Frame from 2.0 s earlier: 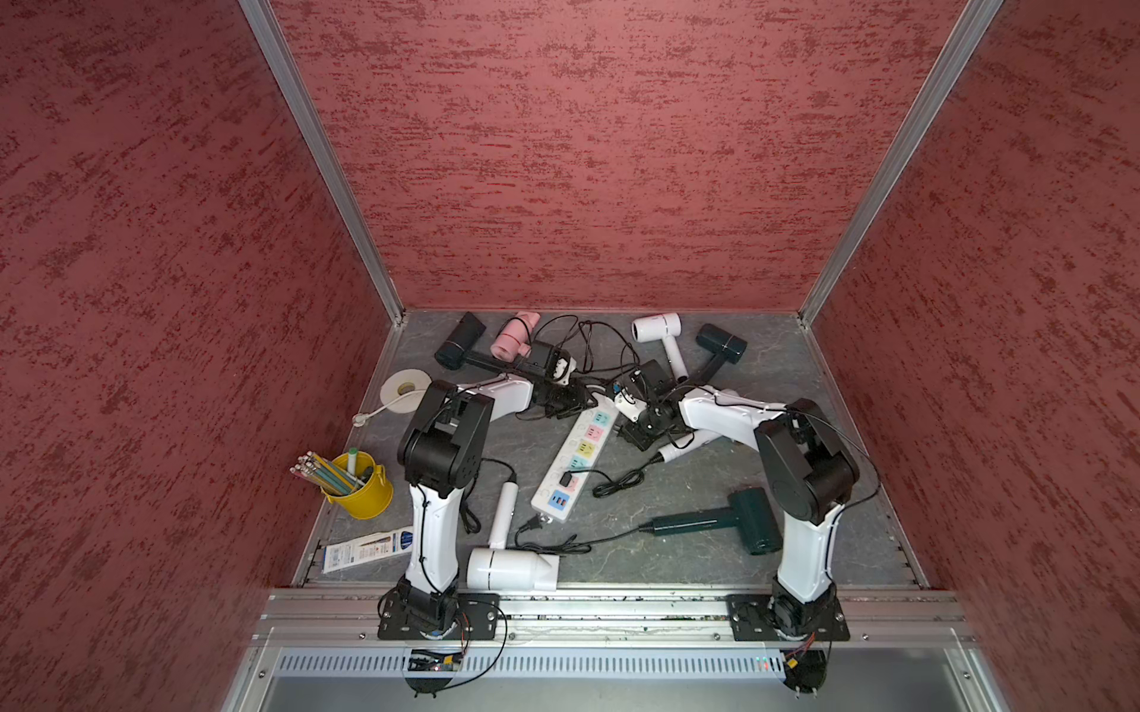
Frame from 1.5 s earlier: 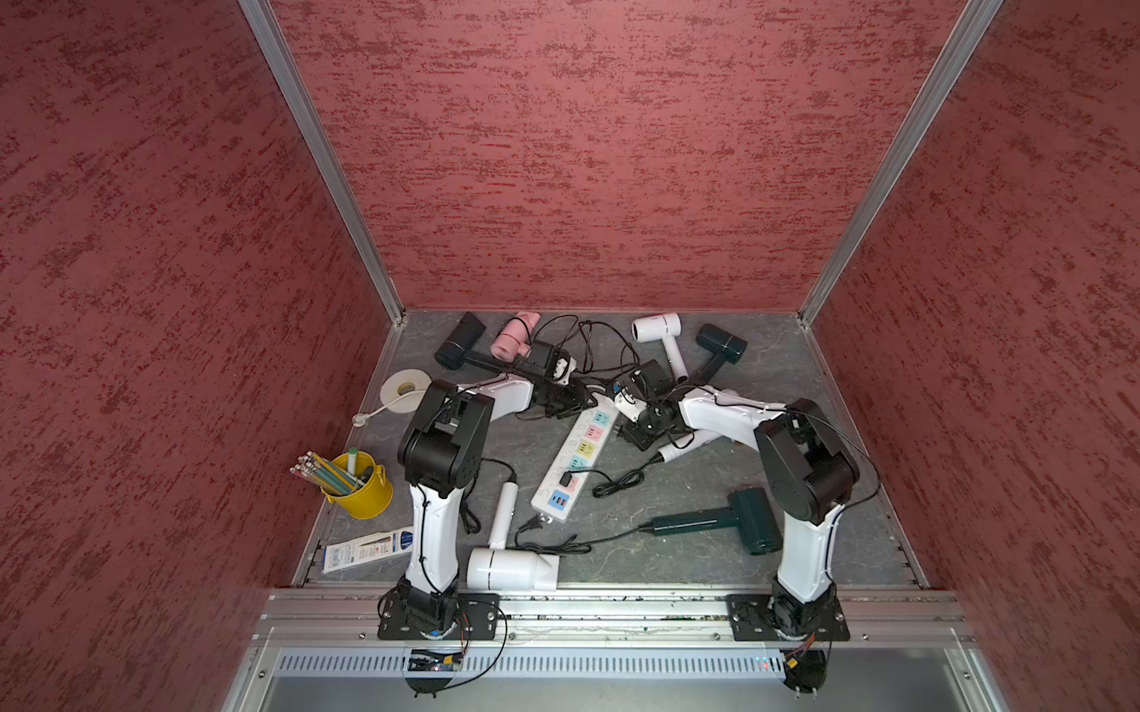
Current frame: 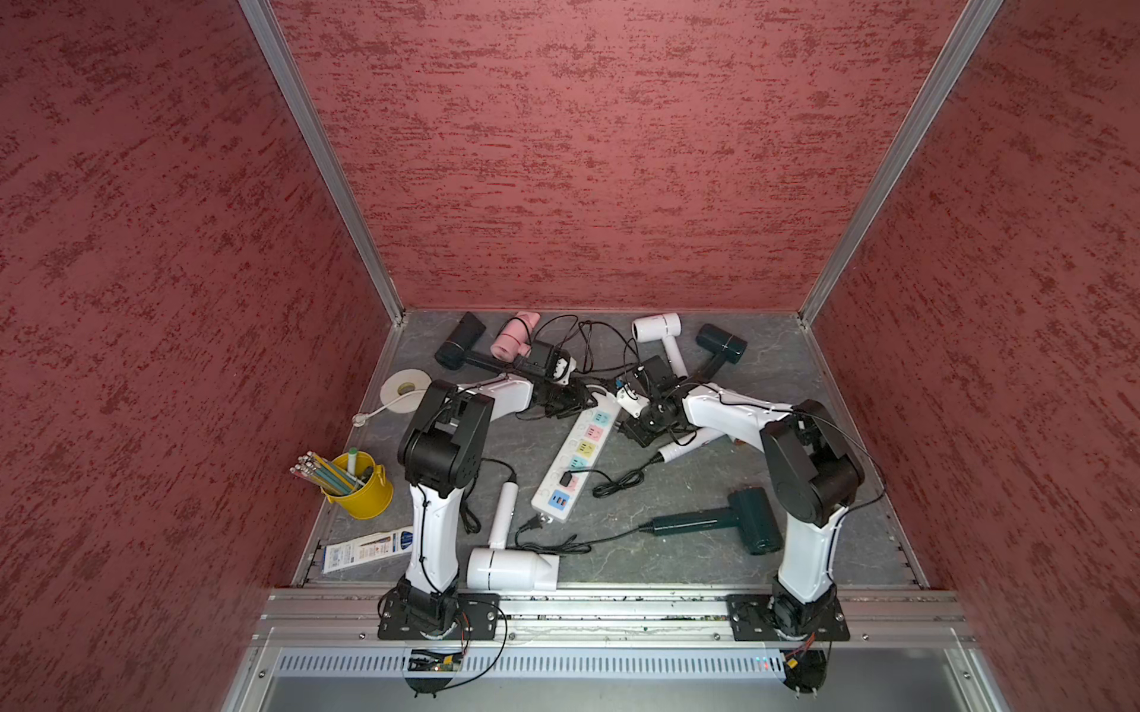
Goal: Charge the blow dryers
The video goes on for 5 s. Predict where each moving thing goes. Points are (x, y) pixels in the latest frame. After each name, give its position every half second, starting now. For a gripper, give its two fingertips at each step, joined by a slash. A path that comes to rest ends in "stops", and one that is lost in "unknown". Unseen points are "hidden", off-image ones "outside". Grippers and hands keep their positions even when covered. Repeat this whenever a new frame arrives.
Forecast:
robot's left gripper: (585, 409)/(598, 404) (586, 409)/(598, 404) (586, 408)/(598, 404) (586, 407)/(598, 403) (587, 407)/(600, 403) (588, 405)/(600, 401) (590, 403)/(602, 400) (597, 403)/(609, 400) (601, 409)/(612, 406) (600, 406)/(616, 401) (597, 385)/(627, 384)
robot's right gripper: (628, 434)/(631, 431) (628, 436)/(631, 434) (628, 435)/(630, 433) (625, 434)/(628, 432) (624, 432)/(626, 429) (622, 429)/(625, 427) (622, 428)/(624, 425) (628, 432)/(631, 430) (630, 434)/(639, 426) (623, 416)/(657, 394) (645, 400)/(685, 387)

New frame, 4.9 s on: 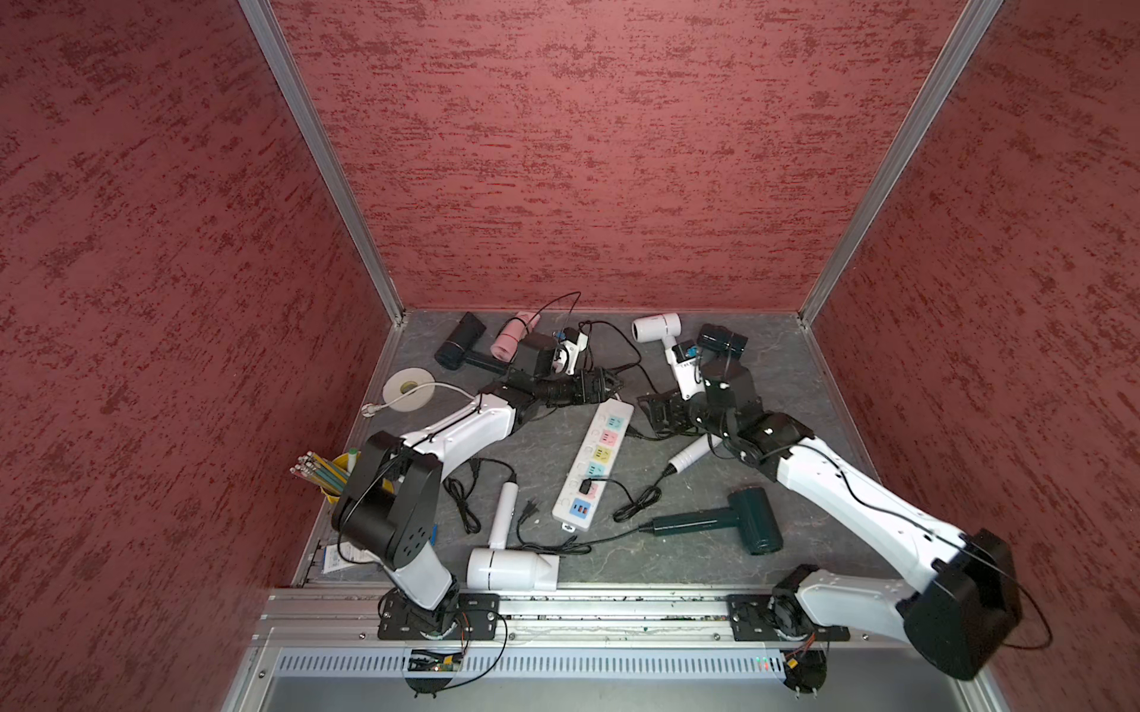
robot's left gripper: (595, 388)/(624, 384) (598, 391)/(634, 402) (561, 407)/(600, 412) (539, 405)/(573, 397) stops
robot's right gripper: (639, 400)/(679, 385) (664, 407)/(700, 398) (649, 407)/(681, 407) (629, 375)/(658, 377) (634, 370)/(648, 368) (636, 367)/(648, 365) (648, 372)/(649, 372) (661, 361)/(662, 361) (662, 349)/(663, 349) (655, 359)/(674, 357) (614, 367)/(625, 361)

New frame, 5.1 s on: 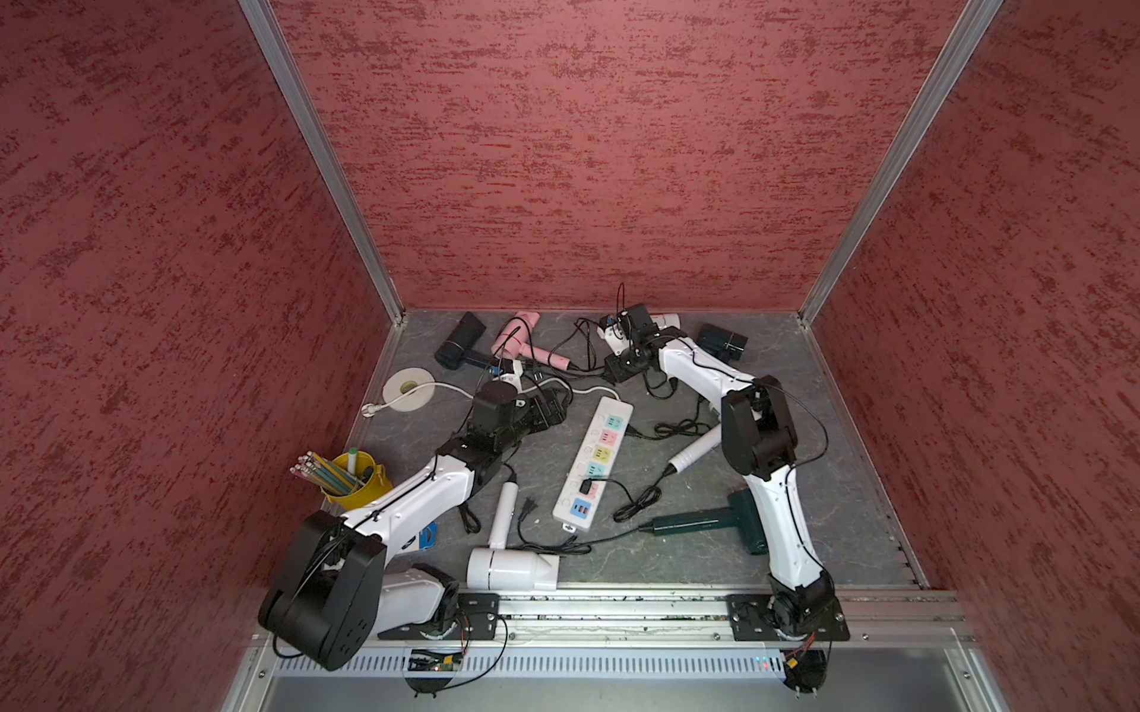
black blow dryer plug: (611, 377) (611, 377) (606, 379) (595, 364) (602, 377) (607, 395) (606, 408) (601, 413) (598, 417) stops
robot's left gripper: (534, 403)/(567, 392) (533, 404)/(567, 393) (533, 404)/(567, 393) (526, 407)/(560, 396) (519, 406)/(553, 394) (538, 410)/(570, 400) (582, 407)/(602, 396) (590, 402)/(592, 400) (590, 403)/(590, 402) stops
robot's right gripper: (610, 370)/(622, 364) (608, 379)/(619, 371) (604, 377)/(607, 374) (584, 351)/(587, 349) (597, 377)/(600, 375) (603, 391)/(607, 389) (599, 401)/(602, 399) (591, 412)/(593, 408) (586, 411)/(597, 398) (595, 416)/(602, 407) (590, 427)/(598, 414)

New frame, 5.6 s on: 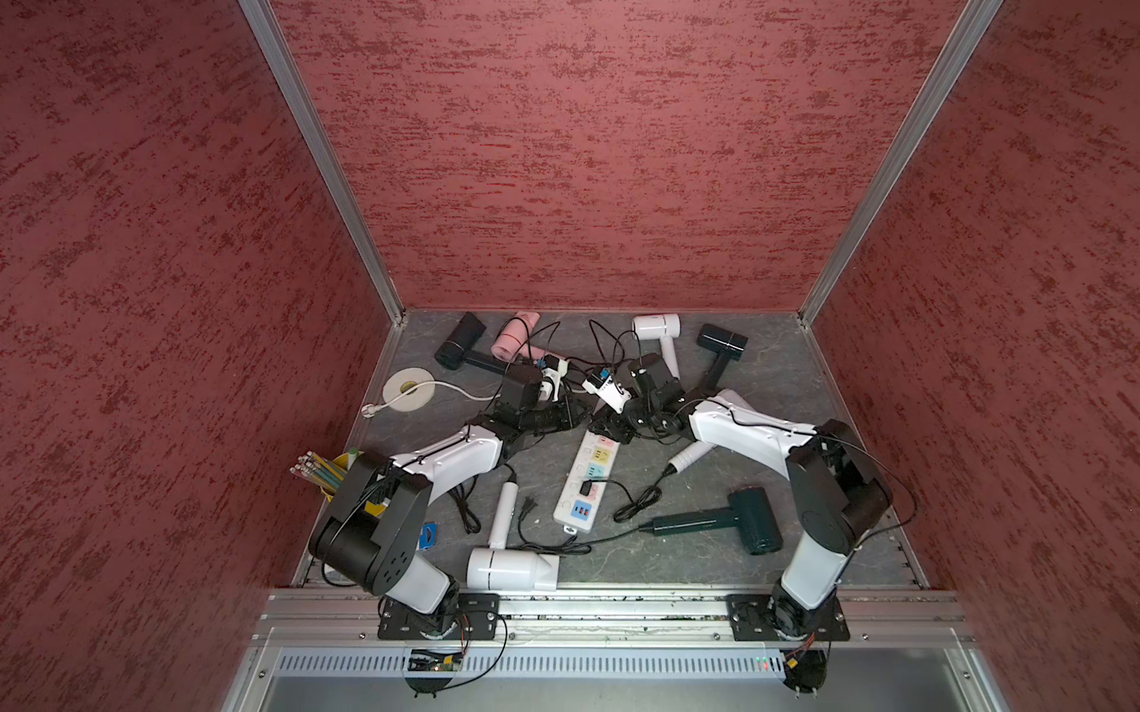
robot's left gripper: (592, 408)/(593, 408) (594, 413)/(595, 412) (593, 412)/(594, 412) (573, 407)/(594, 403) (558, 407)/(581, 400) stops
robot's right gripper: (589, 428)/(596, 417) (590, 425)/(598, 414) (592, 426)/(594, 424) (598, 427)/(600, 424) (615, 406)/(617, 403) (609, 408)/(611, 406) stops

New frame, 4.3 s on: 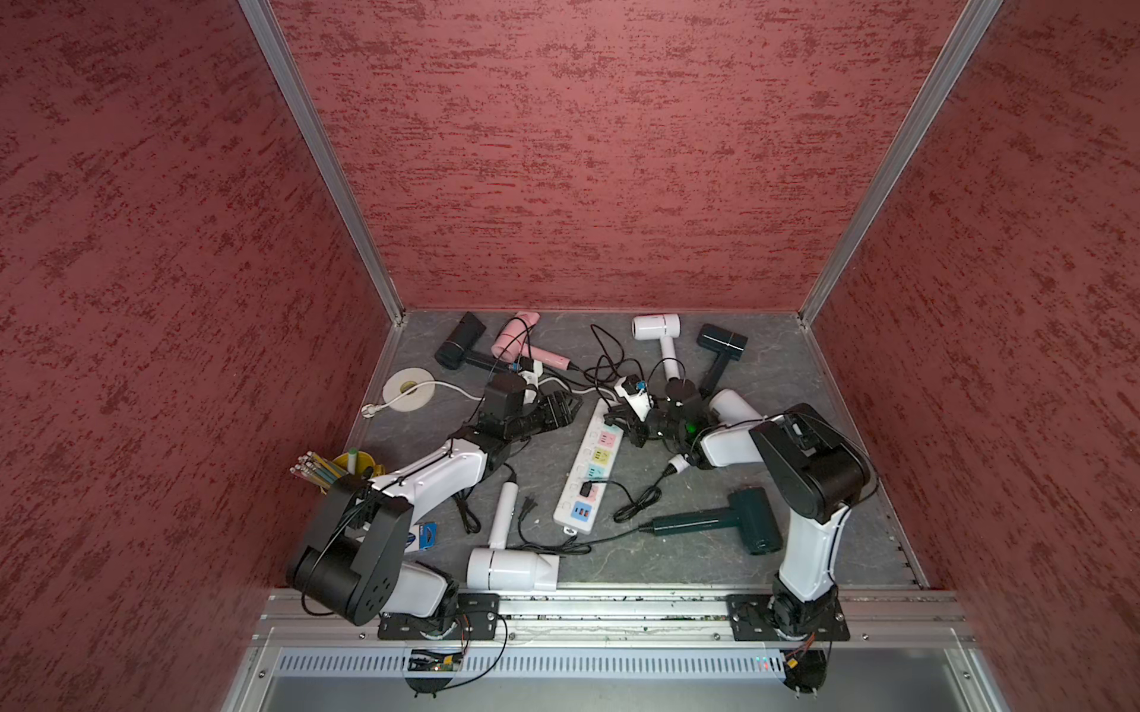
robot's right gripper: (607, 414)/(609, 412) (607, 412)/(609, 410) (609, 413)/(611, 411) (608, 414)/(610, 412) (612, 417)/(614, 415) (612, 419)/(615, 417) (613, 423)/(615, 421) (612, 428)/(615, 426) stops

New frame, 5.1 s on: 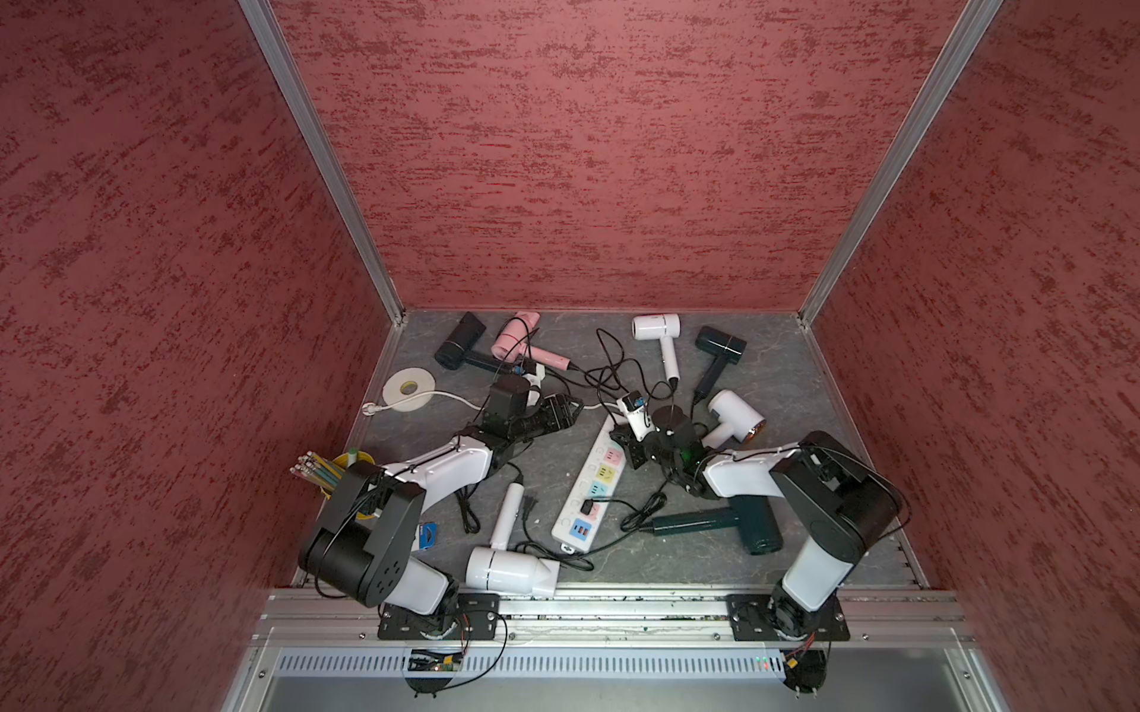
robot's left gripper: (560, 411)/(583, 404) (563, 414)/(586, 407) (572, 412)/(596, 407) (578, 412)/(601, 409) (569, 409)/(593, 406) (569, 411)/(592, 406) (555, 408)/(585, 404) (537, 404)/(572, 397) (532, 411)/(565, 398) (498, 411)/(521, 390) (497, 374)/(519, 359)
robot's right gripper: (614, 437)/(618, 434) (612, 438)/(616, 435) (612, 443)/(616, 441) (602, 435)/(606, 433) (603, 431)/(607, 429) (604, 436)/(618, 430) (615, 426)/(649, 411) (649, 379)/(688, 378) (675, 386)/(716, 389) stops

